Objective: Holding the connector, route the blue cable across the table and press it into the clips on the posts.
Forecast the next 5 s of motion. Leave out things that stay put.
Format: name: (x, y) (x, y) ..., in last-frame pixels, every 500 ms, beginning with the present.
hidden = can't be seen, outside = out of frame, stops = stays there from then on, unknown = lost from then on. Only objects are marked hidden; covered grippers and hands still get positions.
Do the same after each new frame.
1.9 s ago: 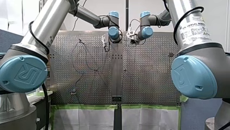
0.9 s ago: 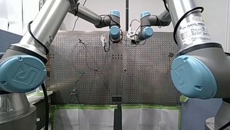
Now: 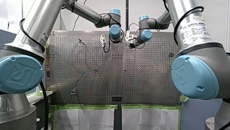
blue cable with connector: (92, 59) (93, 60) (93, 60) (93, 61) (93, 62) (94, 63) (95, 63) stops
robot's left gripper: (117, 39) (118, 48) (119, 57) (118, 71) (120, 69) (120, 72) (119, 71) (118, 70) (117, 70) (118, 71) (120, 68)
robot's right gripper: (131, 46) (131, 54) (134, 61) (135, 63) (137, 65) (138, 70) (142, 68) (144, 68) stops

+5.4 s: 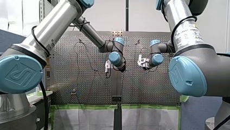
blue cable with connector: (97, 63) (97, 63) (97, 63) (97, 62) (97, 62) (97, 62) (97, 62) (98, 62) (99, 61) stops
robot's left gripper: (124, 68) (129, 66) (132, 71) (133, 66) (134, 71) (135, 68) (135, 68) (133, 66) (132, 58) (132, 52) (133, 46)
robot's right gripper: (144, 68) (145, 68) (146, 67) (145, 66) (144, 66) (144, 66) (144, 65) (145, 57) (144, 50) (144, 45) (144, 40)

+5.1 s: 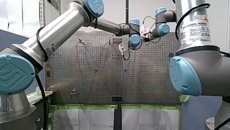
robot's left gripper: (133, 45) (132, 44) (131, 46) (131, 47) (133, 48) (134, 49) (135, 44) (135, 39) (132, 32) (128, 24) (126, 18)
robot's right gripper: (144, 39) (146, 39) (148, 42) (151, 42) stops

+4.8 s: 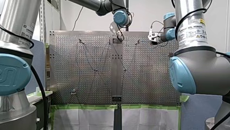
robot's left gripper: (127, 20) (127, 25) (127, 32) (124, 48) (122, 62) (119, 67) (115, 72) (109, 76) (103, 82) stops

